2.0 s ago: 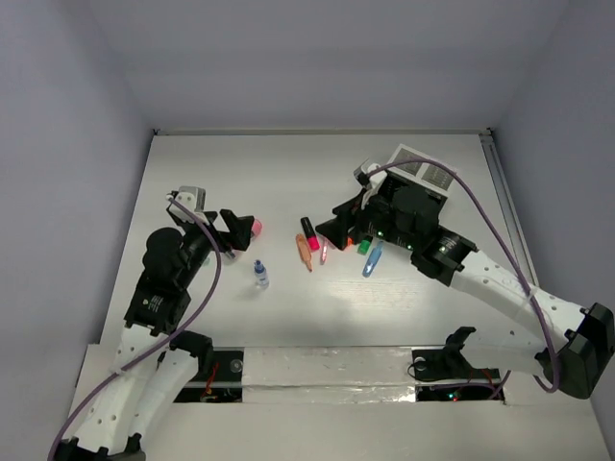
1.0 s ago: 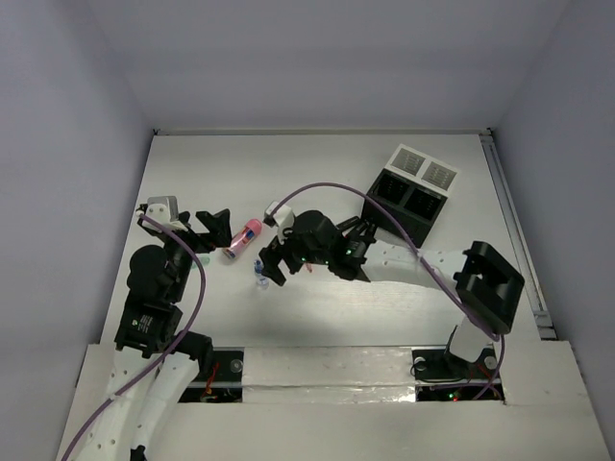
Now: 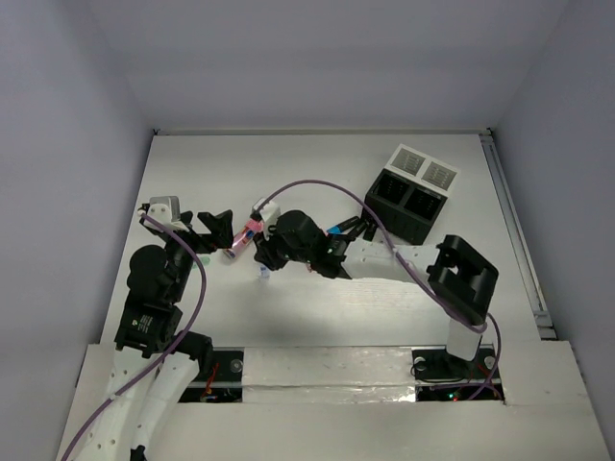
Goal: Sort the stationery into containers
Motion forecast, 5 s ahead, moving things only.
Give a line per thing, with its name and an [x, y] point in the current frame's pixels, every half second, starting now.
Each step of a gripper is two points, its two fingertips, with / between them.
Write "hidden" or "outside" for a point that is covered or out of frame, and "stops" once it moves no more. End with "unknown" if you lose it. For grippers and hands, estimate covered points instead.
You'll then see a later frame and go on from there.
small clear spray bottle with blue cap: [263, 266] [309, 228] [361, 196] [413, 163] [407, 161] hidden hidden hidden [415, 164] [415, 164] hidden
clear tube with pink cap: [242, 239] [242, 239] [242, 239] [242, 239] [242, 239] [242, 239] [247, 237] [262, 203] [273, 213] [289, 205] [340, 169]
robot's left gripper: [192, 211]/[231, 210] [197, 210]/[235, 211] [211, 212]/[246, 213] [221, 222]/[254, 222] [227, 226]/[259, 227] [232, 240]/[257, 242] [244, 239]/[257, 240] [264, 206]/[276, 211] [273, 212]/[283, 220] [275, 213]/[287, 222] [270, 208]/[293, 230]
robot's right gripper: [256, 254]/[260, 248] [367, 126]/[376, 126] [415, 127]/[423, 128] [412, 144]/[419, 145] [394, 153]/[419, 155] [388, 145]/[413, 146] [353, 154]/[375, 151] [287, 204]/[295, 194] [268, 209]/[276, 201] [264, 202]/[269, 197] [300, 160]/[307, 159]

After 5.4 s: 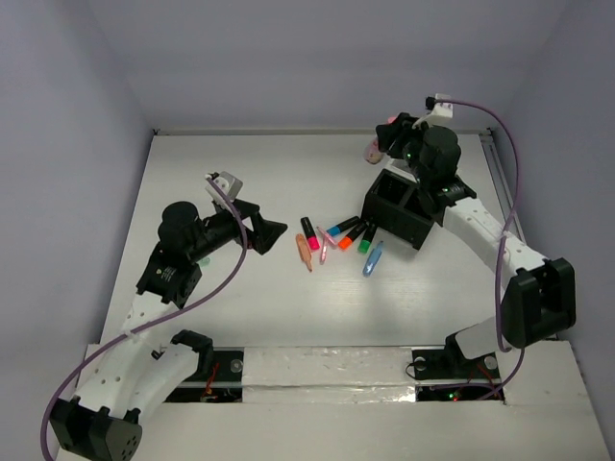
clear tube with pink cap: [381, 140] [393, 165] [394, 182] [391, 190] stops
black highlighter with pink cap: [309, 233] [309, 233] [309, 233] [309, 233] [309, 233] [308, 231] [314, 190] [418, 166] hidden hidden hidden
robot's left gripper: [260, 207]/[287, 226] [255, 208]/[283, 223] [254, 209]/[283, 224] [250, 209]/[280, 222] [238, 205]/[271, 216] [238, 206]/[271, 216] [239, 206]/[272, 217] [244, 208]/[275, 220] [248, 210]/[278, 222] [249, 211]/[280, 222] [272, 210]/[302, 222]
robot's right gripper: [379, 125]/[394, 127] [395, 151]/[411, 153] [384, 168]/[411, 171] [339, 175]/[340, 175] [303, 218]/[318, 211] [300, 222]/[306, 219] [300, 186]/[307, 183] [452, 133]/[459, 137] [452, 146]/[460, 149] [448, 146]/[457, 149] [441, 144]/[455, 150]

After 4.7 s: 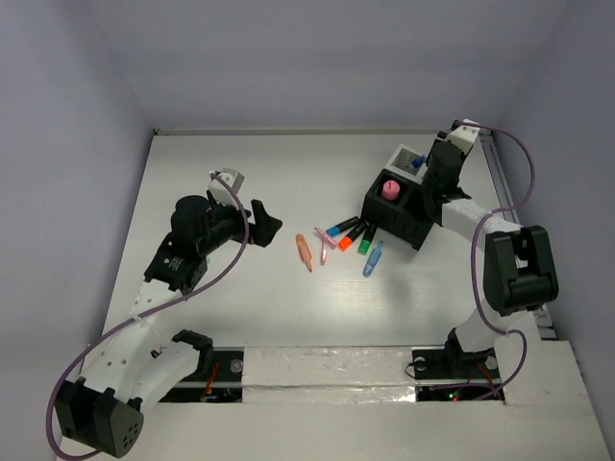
black highlighter with blue cap: [343, 227] [343, 227] [343, 227] [343, 224] [338, 217] [333, 213] [334, 215] [352, 198] [394, 170] [443, 164] hidden
robot's left gripper: [252, 212]/[282, 222] [303, 210]/[326, 221] [320, 219]/[336, 228] [331, 223]/[343, 232] [331, 223]/[337, 227] [331, 200]/[338, 204] [335, 213]/[341, 217] [335, 210]/[346, 217] [325, 219]/[347, 234] [322, 226]/[347, 241] [333, 227]/[358, 241]
robot's right gripper: [445, 146]/[458, 151] [437, 142]/[437, 142] [403, 169]/[403, 169] [392, 181]/[392, 181] [379, 184]/[390, 186] [363, 189]/[381, 191] [335, 193]/[352, 193] [338, 190]/[340, 190] [412, 141]/[415, 142] [449, 146]/[453, 147] [439, 151]/[461, 161]

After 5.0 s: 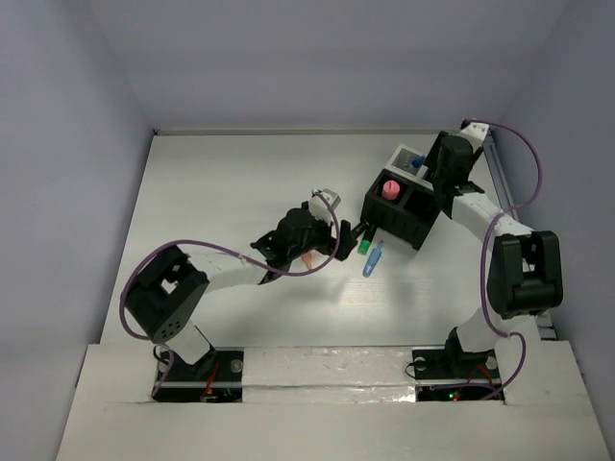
black highlighter with green cap: [367, 239] [367, 239] [367, 239] [366, 238] [360, 228] [355, 229] [363, 220] [400, 186] [443, 172] [444, 176] [441, 179]
robot's left gripper: [331, 227]/[357, 242] [361, 237]/[373, 244] [362, 242]/[372, 248] [358, 243]/[365, 247] [353, 234]/[360, 238] [351, 229]/[358, 233] [343, 226]/[368, 241] [335, 227]/[363, 243] [340, 223]/[368, 237] [339, 227]/[365, 242] [342, 232]/[363, 245]
robot's right gripper: [440, 151]/[460, 160] [448, 152]/[456, 156] [437, 165]/[443, 168] [419, 170]/[435, 178] [370, 193]/[392, 198] [356, 206]/[367, 208] [361, 200]/[363, 201] [423, 155]/[426, 156] [456, 149]/[459, 150] [456, 154]/[459, 155] [444, 146]/[467, 157]

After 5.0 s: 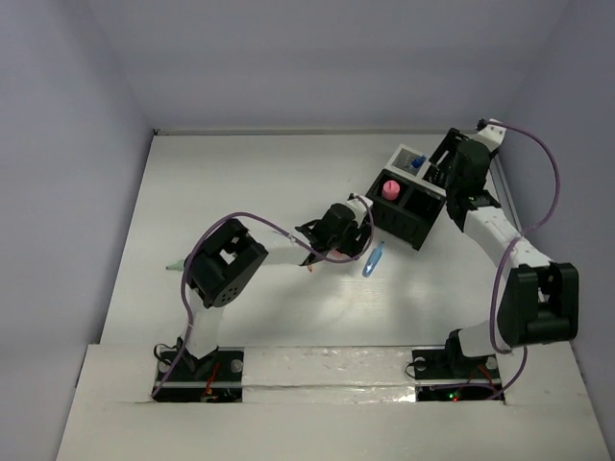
black highlighter with orange cap: [353, 235] [352, 233] [343, 230] [336, 226] [348, 217] [402, 180] [446, 175] hidden hidden [440, 175] [440, 175]
robot's left gripper: [343, 233]/[362, 245] [348, 238]/[354, 242] [337, 232]/[344, 235] [334, 226]/[341, 230] [325, 222]/[349, 235] [319, 234]/[344, 250] [325, 242]/[348, 259] [326, 243]/[349, 261] [323, 241]/[347, 259] [307, 230]/[334, 246] [308, 233]/[335, 249]
robot's right gripper: [444, 144]/[468, 155] [421, 136]/[450, 146] [346, 189]/[369, 191] [337, 202]/[355, 205] [343, 200]/[345, 200] [418, 155]/[421, 156] [465, 149]/[468, 151] [454, 146]/[466, 152] [392, 158]/[424, 167] [348, 269]/[374, 270] [358, 280]/[379, 284]

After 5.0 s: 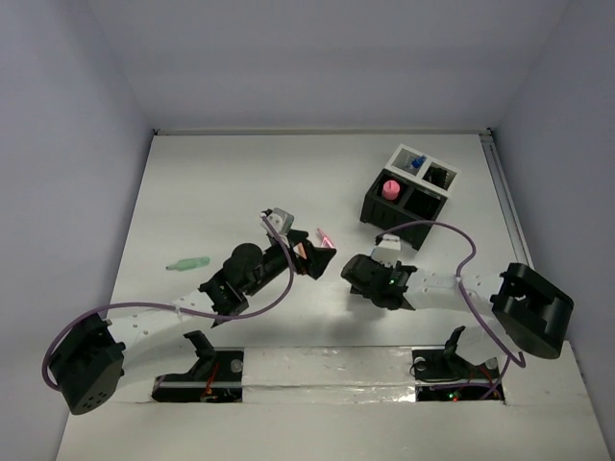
translucent light blue marker: hidden hidden hidden [358, 236] [346, 227] [337, 225] [330, 235] [328, 240] [332, 245] [329, 244] [336, 259]
robot's left gripper: [308, 232]/[335, 249] [311, 236]/[338, 253] [312, 238]/[339, 255] [312, 237]/[338, 253] [326, 246]/[348, 261] [318, 235]/[341, 253] [321, 235]/[340, 255] [325, 240]/[338, 253] [333, 253]/[335, 257] [331, 253]/[334, 256] [339, 272]/[341, 276]
robot's right gripper: [358, 281]/[379, 284] [360, 270]/[375, 274] [365, 271]/[372, 272] [357, 252]/[364, 252] [351, 244]/[358, 243] [349, 244]/[355, 242] [345, 257]/[351, 255] [343, 261]/[348, 259] [348, 264]/[354, 262] [347, 257]/[354, 255] [349, 238]/[355, 236]

